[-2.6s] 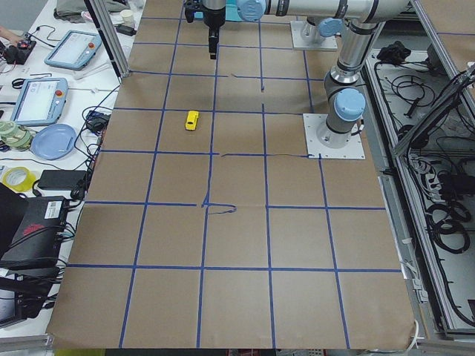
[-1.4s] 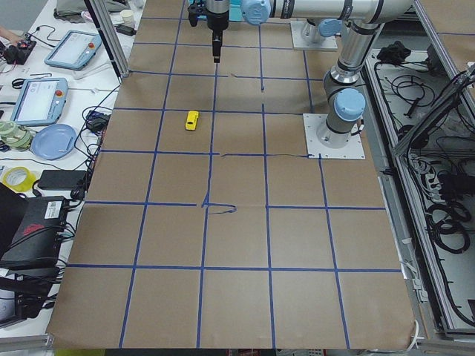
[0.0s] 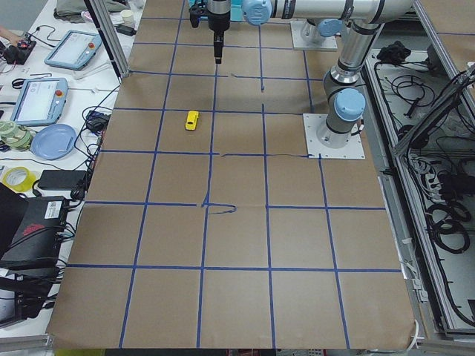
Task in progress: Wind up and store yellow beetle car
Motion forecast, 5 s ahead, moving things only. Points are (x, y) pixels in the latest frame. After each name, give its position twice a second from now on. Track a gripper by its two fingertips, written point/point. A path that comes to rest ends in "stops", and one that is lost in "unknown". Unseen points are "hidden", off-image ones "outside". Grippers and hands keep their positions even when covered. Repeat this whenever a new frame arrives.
robot's left gripper: (219, 64)/(220, 49) (220, 66)/(221, 51) (215, 75)/(214, 61) (215, 85)/(201, 73) (213, 96)/(194, 90) (205, 107)/(186, 103) (201, 114)/(183, 111) (201, 117)/(184, 114) (198, 119)/(186, 117) stops

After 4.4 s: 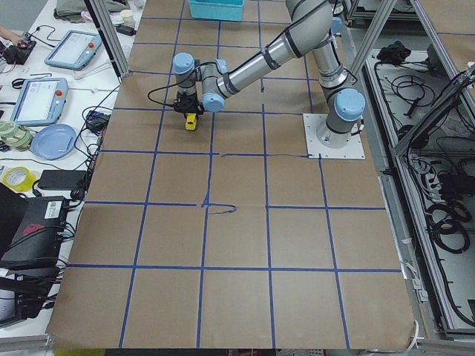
yellow beetle toy car: (192, 120) (191, 115) (191, 111) (192, 110) (193, 110) (193, 114) (193, 120) (193, 126) (194, 129) (194, 133) hidden
robot's left gripper: (198, 118)/(186, 117) (196, 117)/(188, 116) (196, 104)/(187, 104) (197, 101)/(189, 100) (198, 104)/(190, 104) (197, 111)/(189, 111) (197, 117)/(189, 117) (198, 123)/(189, 123) (198, 128)/(189, 128) (200, 131)/(188, 131) (202, 123)/(183, 121)

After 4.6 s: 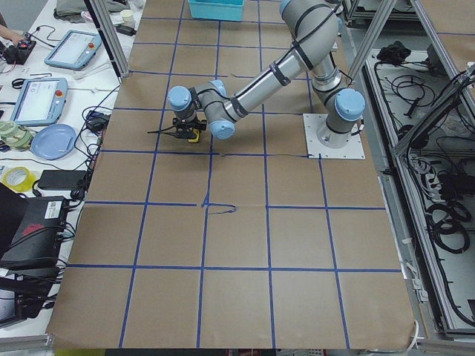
yellow beetle toy car: (194, 133) hidden hidden hidden (206, 26) (206, 27) (205, 27) (205, 27) (205, 27) hidden hidden
robot's left gripper: (200, 131)/(187, 130) (202, 121)/(183, 119) (202, 110)/(184, 104) (201, 101)/(186, 88) (200, 86)/(191, 72) (207, 66)/(203, 53) (216, 66)/(214, 52) (219, 64)/(220, 49) (222, 63)/(222, 48) (223, 61)/(223, 46) (224, 62)/(226, 47)
robot's right gripper: outside outside outside outside outside outside (217, 16)/(209, 8) (208, 23)/(195, 18) (206, 24)/(192, 21) (210, 26)/(197, 25) (210, 27)/(201, 26)

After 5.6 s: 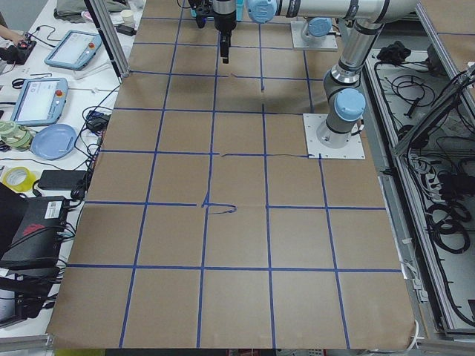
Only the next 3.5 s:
robot's right gripper: (206, 17)/(199, 16) outside outside (216, 3)/(210, 2) outside outside outside outside

